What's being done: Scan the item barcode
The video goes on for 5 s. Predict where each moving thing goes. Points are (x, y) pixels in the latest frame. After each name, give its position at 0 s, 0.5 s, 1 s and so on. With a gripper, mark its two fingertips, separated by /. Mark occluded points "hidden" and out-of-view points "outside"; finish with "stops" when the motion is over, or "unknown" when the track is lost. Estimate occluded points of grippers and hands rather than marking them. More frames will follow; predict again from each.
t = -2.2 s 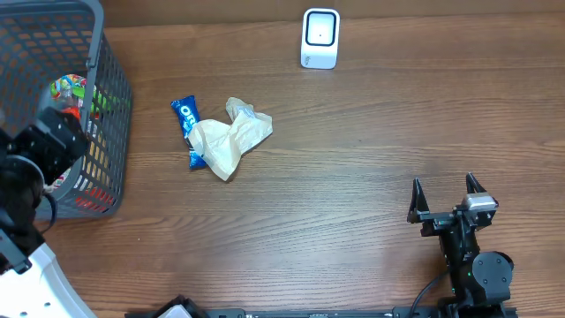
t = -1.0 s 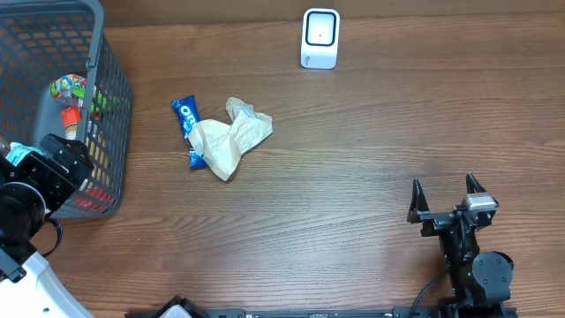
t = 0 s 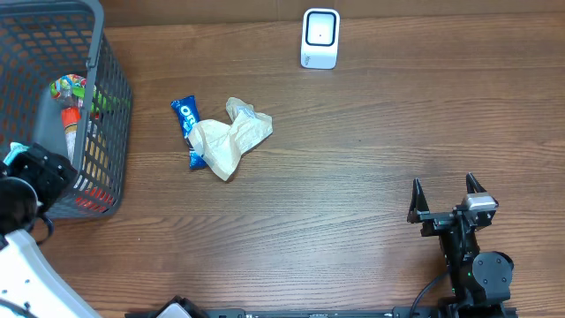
jar with green lid: hidden (48, 178) (48, 178) (48, 178) (48, 178) (48, 178) (49, 176) (61, 155) (74, 131) (71, 99) (88, 56)
orange spaghetti pack: (83, 157) (83, 157) (83, 157) (83, 157) (83, 157) (83, 157) (83, 157) (89, 153) (96, 149) stops
light teal packet: (26, 161) (28, 168) (28, 168) (28, 168) hidden hidden hidden hidden hidden (64, 161) hidden
robot's left gripper: (34, 202)/(62, 165) (13, 168)/(34, 131) (12, 183)/(35, 146) (17, 194)/(42, 159) (29, 199)/(54, 166) (36, 201)/(60, 169) (40, 193)/(55, 173) (56, 169)/(74, 153) (64, 129)/(84, 113) (38, 102)/(60, 84) (72, 56)/(98, 40)

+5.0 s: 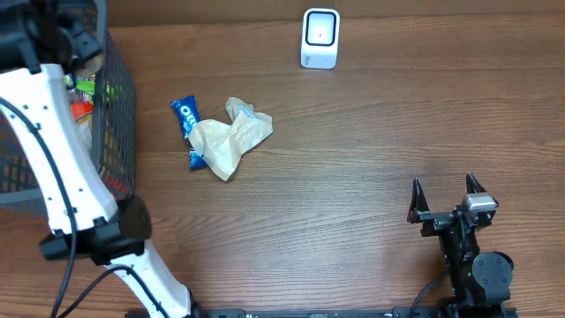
jar with green lid: (81, 57) (181, 53) (230, 71) (245, 103) (260, 135) (266, 148) stops
robot's left gripper: (66, 59)/(92, 43) (173, 51)/(204, 44) (239, 81)/(265, 80) (255, 113)/(277, 115) (255, 139)/(276, 141) (253, 144)/(275, 147) (249, 147)/(275, 150) (257, 128)/(284, 131) (170, 56)/(221, 50) (15, 99)/(68, 70) (3, 128)/(46, 96)

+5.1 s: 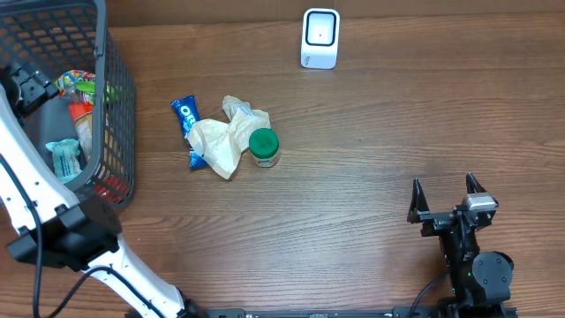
robot's left gripper: (4, 132)/(45, 101) (39, 146)/(72, 121) (61, 145)/(92, 123) (81, 156)/(109, 139) (93, 150)/(106, 142) (98, 147)/(98, 147) (70, 132)/(70, 132) (48, 138)/(76, 120) (72, 155)/(101, 138) (72, 149)/(103, 130) (75, 145)/(106, 125)

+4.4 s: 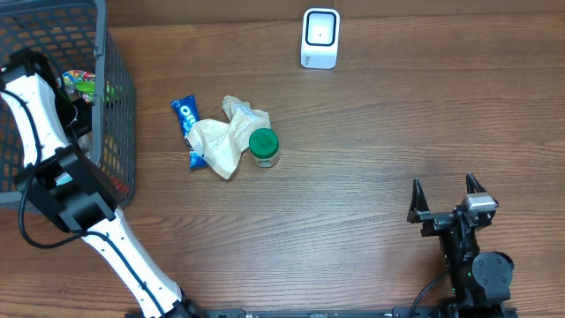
orange spaghetti pack: (96, 149) (96, 148) (96, 148) (95, 146) (70, 124) (47, 96) (79, 89) (126, 89) (168, 110) (194, 142) (179, 155)
colorful candy bag: (85, 87) (85, 86) (85, 85) (85, 85) (83, 98) (80, 104) stops
robot's left gripper: (74, 151)/(103, 133) (73, 143)/(105, 123) (94, 140)/(96, 139) (93, 142)/(95, 141) (63, 119)/(64, 117) (29, 86)/(30, 85) (43, 25)/(46, 25) (121, 76)/(122, 76) (159, 105)/(161, 104) (179, 127)/(191, 123) (149, 75)/(180, 66)

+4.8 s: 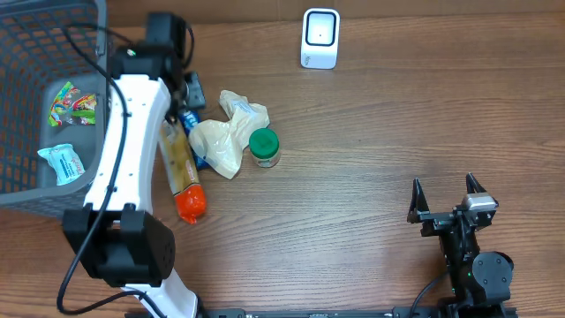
robot's left gripper: (166, 108)/(192, 101) (38, 33)/(87, 10) (0, 83)/(29, 58) (66, 105)/(89, 86) (82, 114)/(100, 99) (93, 108)/(93, 108) (87, 107)/(87, 107) (46, 94)/(72, 72) (77, 116)/(100, 97) (95, 114)/(95, 114) (95, 119)/(95, 119)

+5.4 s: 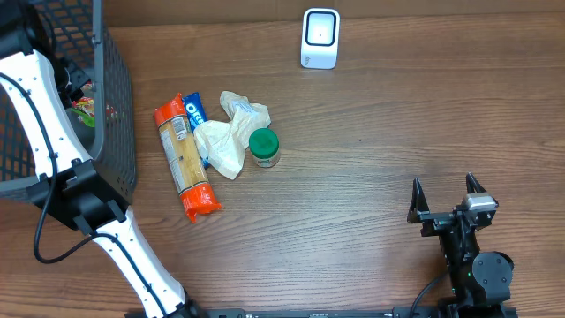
colorful candy bag: (81, 105) (81, 105) (81, 106) (81, 107) (81, 107) (81, 107) (81, 107) (81, 107) (81, 108) (79, 105) (62, 83)
robot's left gripper: (74, 104)/(74, 104) (59, 101)/(87, 79) (91, 119)/(103, 110) (95, 116)/(95, 116) (37, 68)/(37, 68) (36, 91)/(64, 68) (67, 110)/(92, 90) (76, 119)/(100, 100) (89, 112)/(89, 112) (85, 111)/(85, 110) (59, 88)/(59, 88)

